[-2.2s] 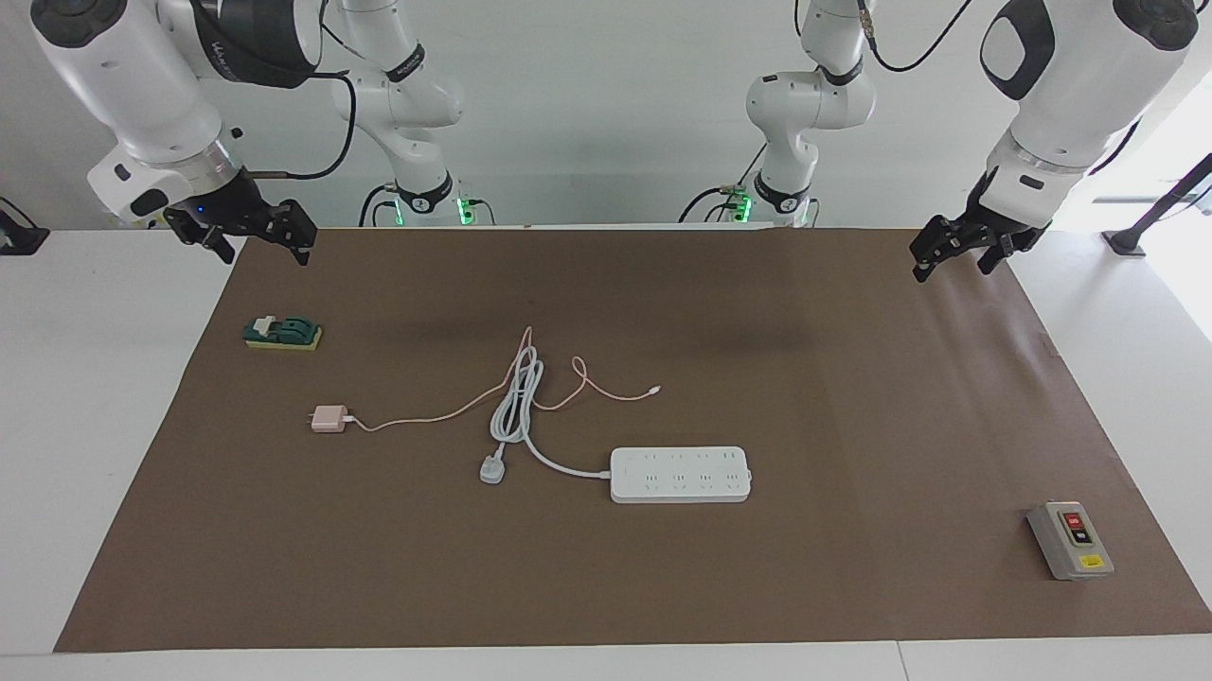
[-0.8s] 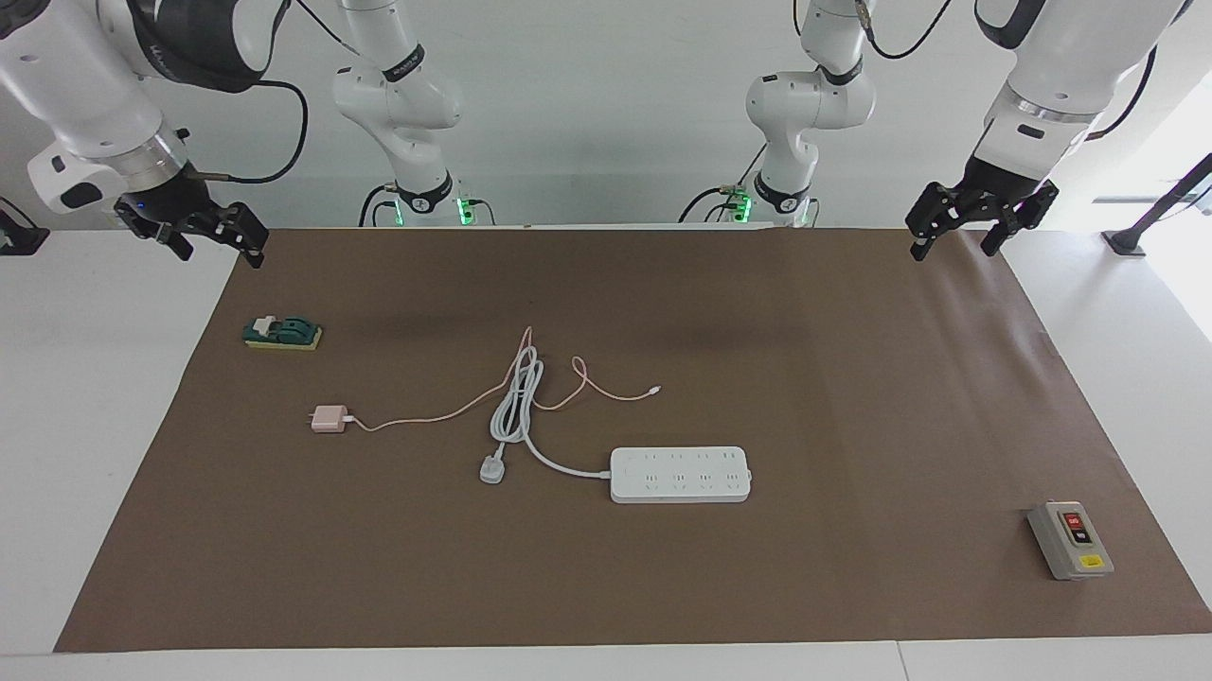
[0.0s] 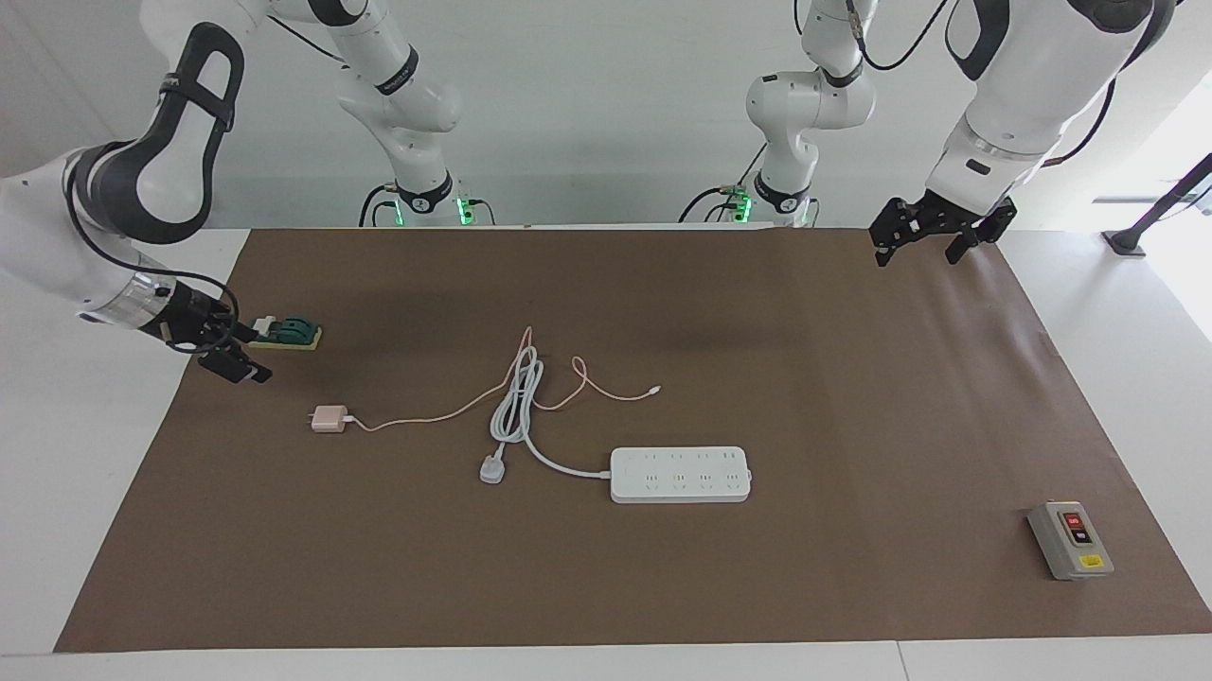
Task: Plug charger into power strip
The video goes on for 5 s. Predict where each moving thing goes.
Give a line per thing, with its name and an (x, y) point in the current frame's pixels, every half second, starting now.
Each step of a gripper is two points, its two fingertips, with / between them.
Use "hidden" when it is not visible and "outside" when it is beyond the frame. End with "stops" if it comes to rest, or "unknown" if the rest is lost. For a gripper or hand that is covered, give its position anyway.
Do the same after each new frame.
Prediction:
pink charger: (330, 418) (330, 418) (330, 418) (330, 418) (330, 418) (333, 420) (404, 419) (487, 415) (565, 399) (620, 387) (633, 386)
robot's left gripper: (886, 260)/(950, 257) (855, 281)/(915, 286) (771, 305)/(806, 324) (758, 328)/(767, 353) (706, 344)/(695, 378) (660, 340)/(650, 371) (646, 368)/(644, 395) (647, 369)/(645, 397) (651, 368)/(649, 396) (683, 371)/(678, 403) (721, 380)/(713, 413)
robot's right gripper: (253, 339)/(267, 376) (294, 377)/(289, 419) (324, 399)/(314, 442) (332, 400)/(323, 442) (337, 411)/(332, 434) (350, 416)/(347, 438) (404, 413)/(403, 439) (510, 402)/(511, 430) (591, 386)/(596, 413) (629, 376)/(634, 403) (629, 377)/(634, 403)

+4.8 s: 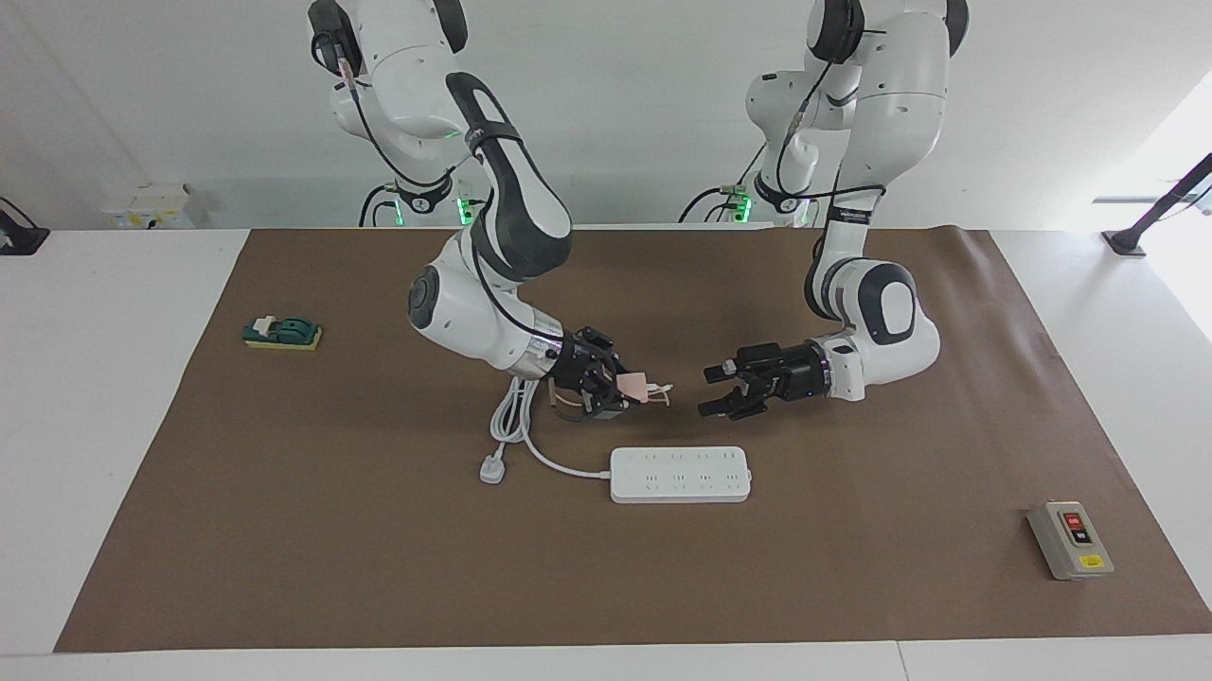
robot's left gripper: (711, 377)/(704, 410) (716, 378)/(709, 411) (679, 371)/(672, 407) (654, 376)/(650, 411) (654, 381)/(651, 413) (645, 379)/(642, 405) (638, 376)/(636, 402) (631, 373)/(629, 398) (630, 365)/(629, 390) (631, 367)/(629, 390) (627, 378)/(627, 387)

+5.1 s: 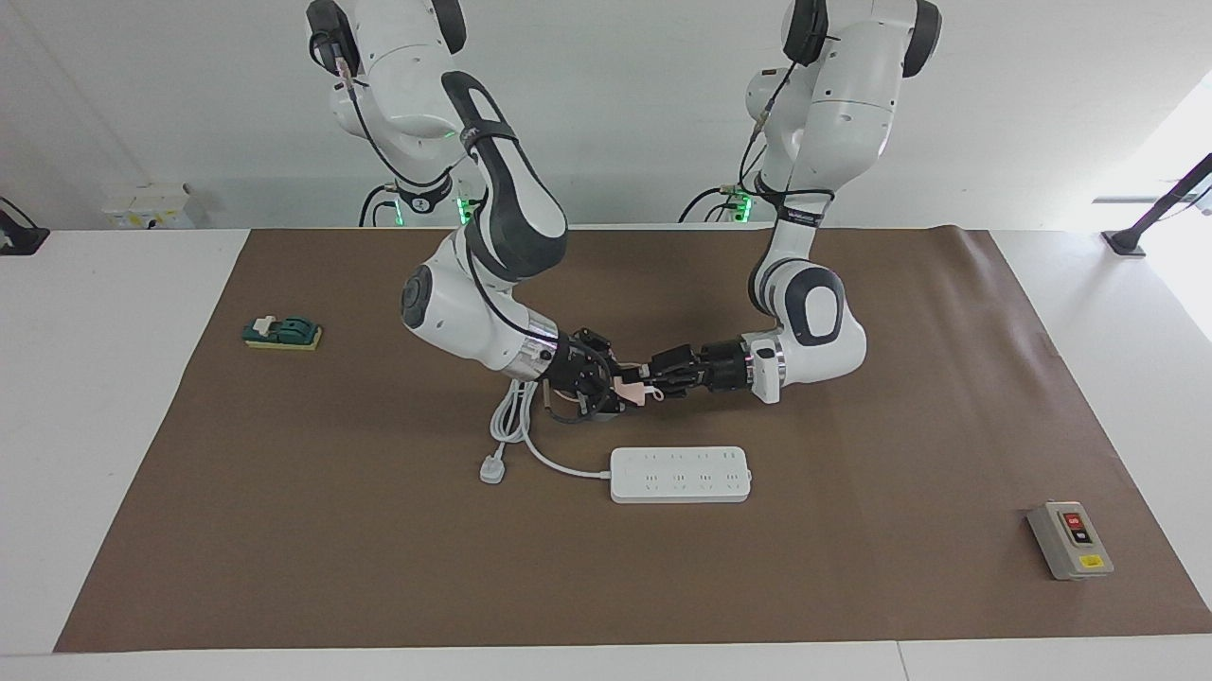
pink charger: (631, 392) (638, 393) (700, 378) (815, 342) (932, 325) (970, 348) (983, 341) (987, 338) (977, 345) (900, 374) (810, 403)
robot's left gripper: (627, 378)/(627, 387) (635, 379)/(634, 388) (671, 378)/(671, 388) (808, 325)/(813, 333) (923, 312)/(932, 315) (962, 337)/(975, 340) (977, 331)/(991, 330) (983, 320)/(995, 314) (969, 341)/(974, 328) (889, 376)/(888, 358) (799, 417)/(796, 399)
robot's right gripper: (627, 379)/(631, 406) (623, 370)/(628, 414) (591, 381)/(591, 434) (514, 374)/(513, 427) (442, 358)/(454, 405) (364, 349)/(400, 380) (307, 343)/(363, 354) (263, 298)/(327, 298) (241, 252)/(309, 252) (244, 261)/(311, 261) (228, 255)/(298, 255)

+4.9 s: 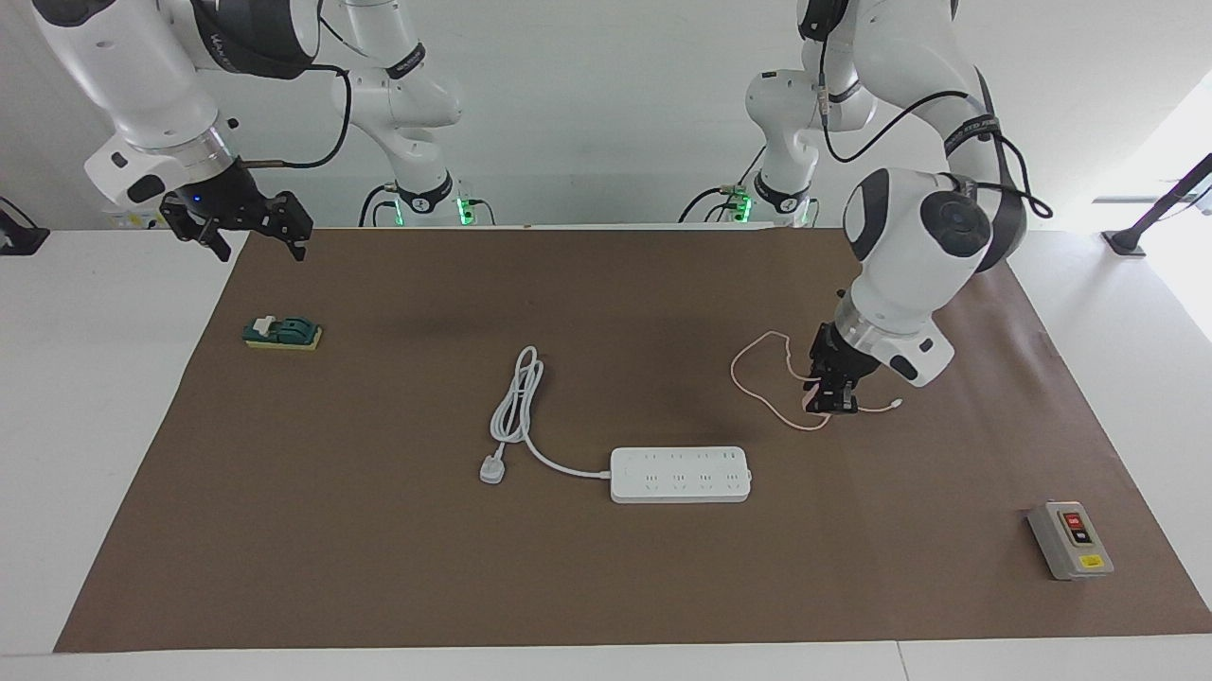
pink charger: (816, 401) (772, 419) (752, 437) (733, 445) stops
robot's left gripper: (808, 412)/(805, 393) (763, 435)/(758, 417) (741, 446)/(734, 428) (731, 450)/(724, 431) (734, 455)/(727, 437) stops

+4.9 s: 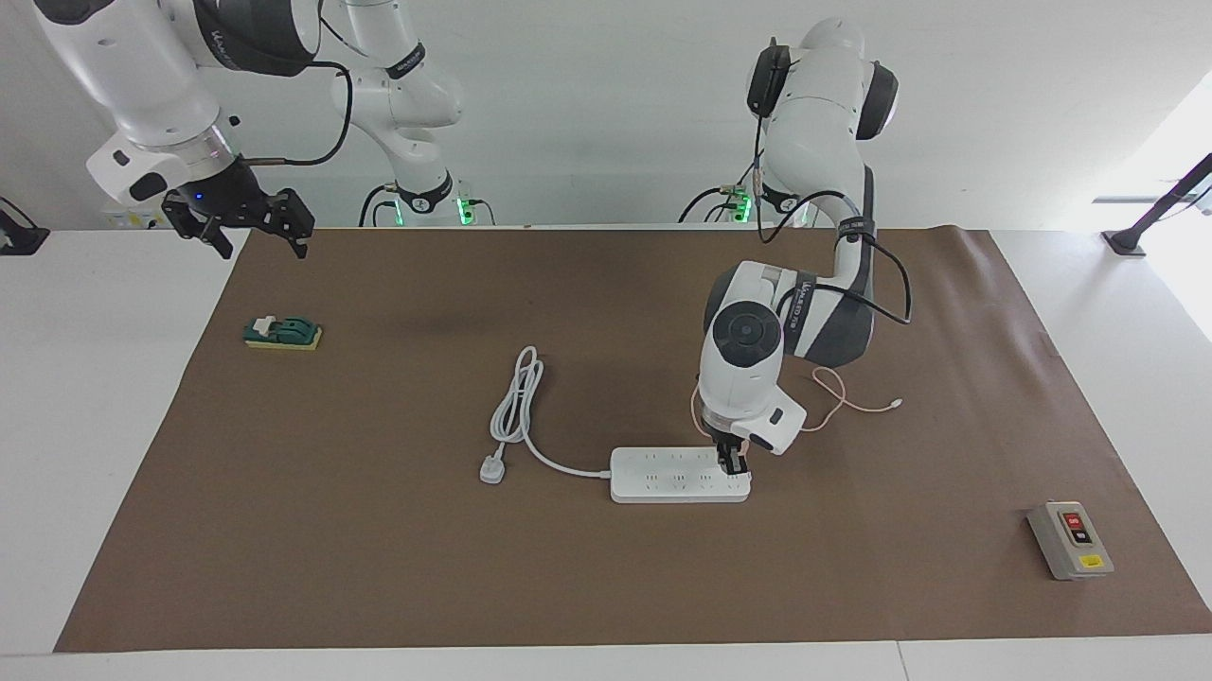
robot's left gripper: (726, 459)/(721, 441) (725, 460)/(721, 442) (725, 460)/(721, 442) (725, 461)/(722, 443) (738, 475)/(731, 443) (811, 459)/(798, 406) (965, 429)/(985, 385) (1029, 400)/(1076, 371) (1028, 348)/(1084, 324) (960, 297)/(1020, 281) (913, 262)/(976, 257)

